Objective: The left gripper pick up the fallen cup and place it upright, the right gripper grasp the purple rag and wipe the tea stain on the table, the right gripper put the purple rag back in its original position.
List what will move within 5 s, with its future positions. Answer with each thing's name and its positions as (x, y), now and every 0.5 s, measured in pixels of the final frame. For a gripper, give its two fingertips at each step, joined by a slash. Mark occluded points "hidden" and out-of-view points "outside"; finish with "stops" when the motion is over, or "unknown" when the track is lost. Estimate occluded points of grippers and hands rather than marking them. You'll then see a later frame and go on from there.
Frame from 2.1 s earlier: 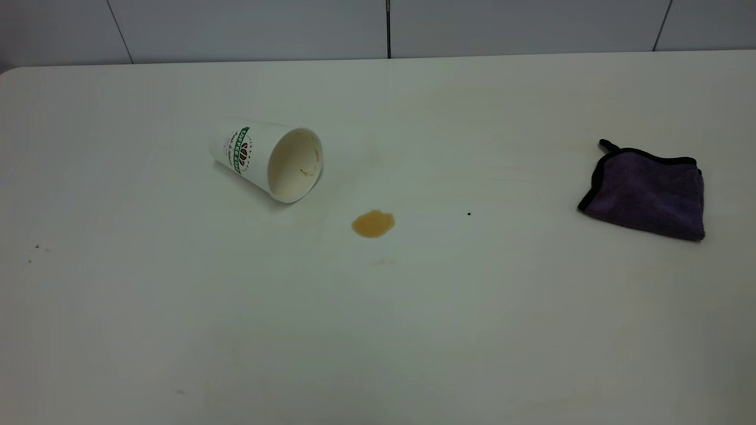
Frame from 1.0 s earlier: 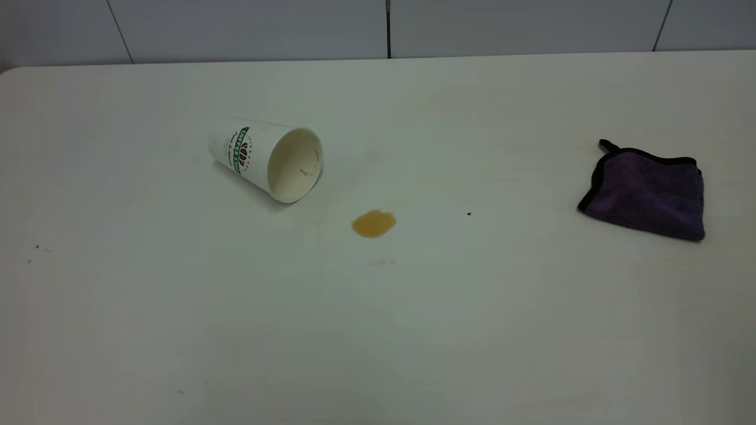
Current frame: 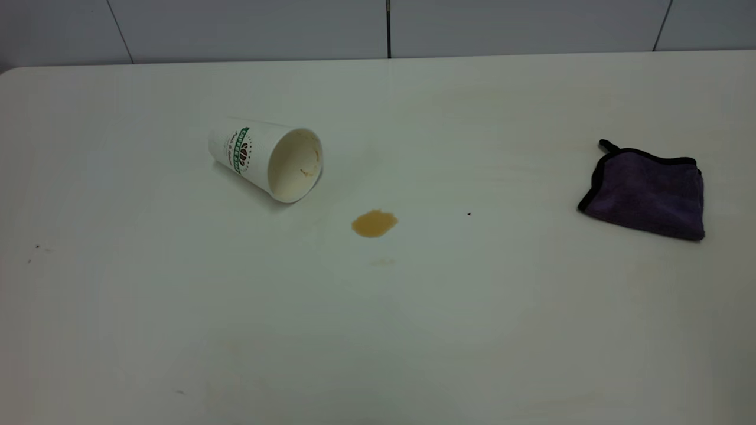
white paper cup: (268, 159) (268, 159) (268, 159) (268, 159) (268, 159) (267, 117) (265, 67) (267, 63) (266, 126) (265, 154) (265, 153)
robot's left gripper: outside outside outside (224, 68)/(273, 117) (272, 103)/(307, 147) (234, 109)/(258, 137) (236, 67)/(236, 67) (234, 16)/(234, 16) (225, 98)/(225, 98) (226, 122)/(230, 123) (199, 70)/(249, 81)

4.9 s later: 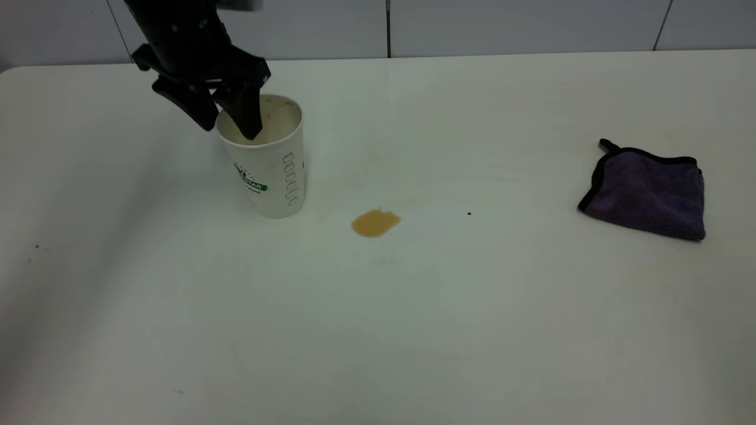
robot's left gripper: (205, 105)/(249, 115) outside outside stops

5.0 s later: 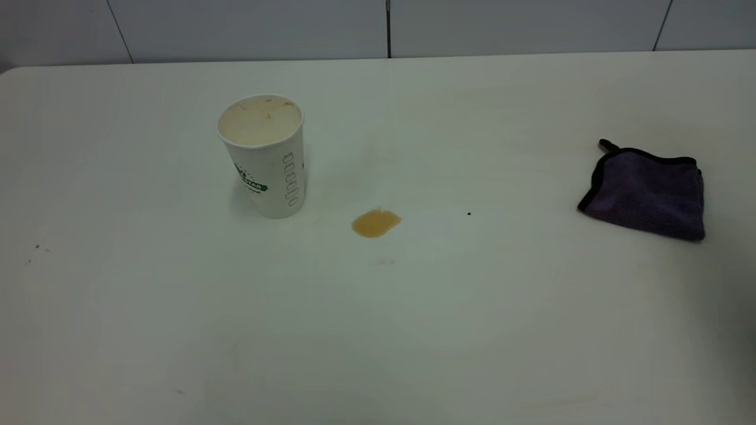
purple rag: (646, 194) (646, 194) (646, 193) (645, 192) (622, 193) (491, 200) (398, 196) (366, 236) (463, 224) (573, 182) (605, 172)
robot's right gripper: outside (710, 128)/outside (630, 172)/(690, 166) (618, 195)/(672, 189) (626, 194)/(632, 194) (476, 199)/(480, 199) (390, 196)/(395, 196) (355, 238)/(360, 237) (460, 232)/(464, 230) (567, 186)/(572, 185) (625, 168)/(645, 165)

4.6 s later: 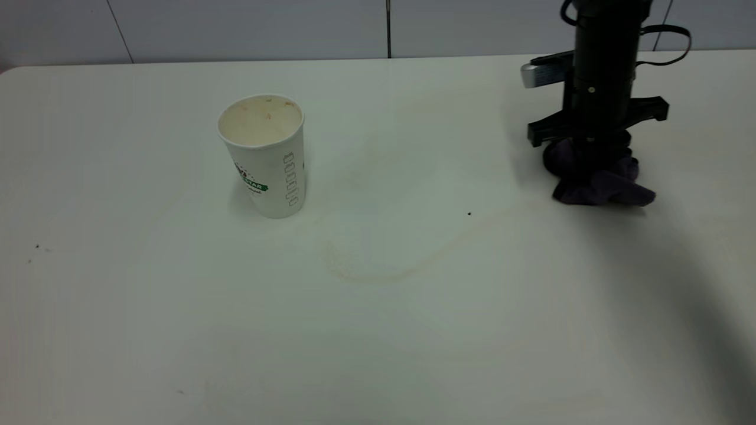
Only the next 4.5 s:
purple rag: (595, 174) (607, 172) (619, 170) (631, 168) stops
robot's right gripper: (589, 182)/(594, 181) (624, 154)/(659, 146) outside outside outside stops

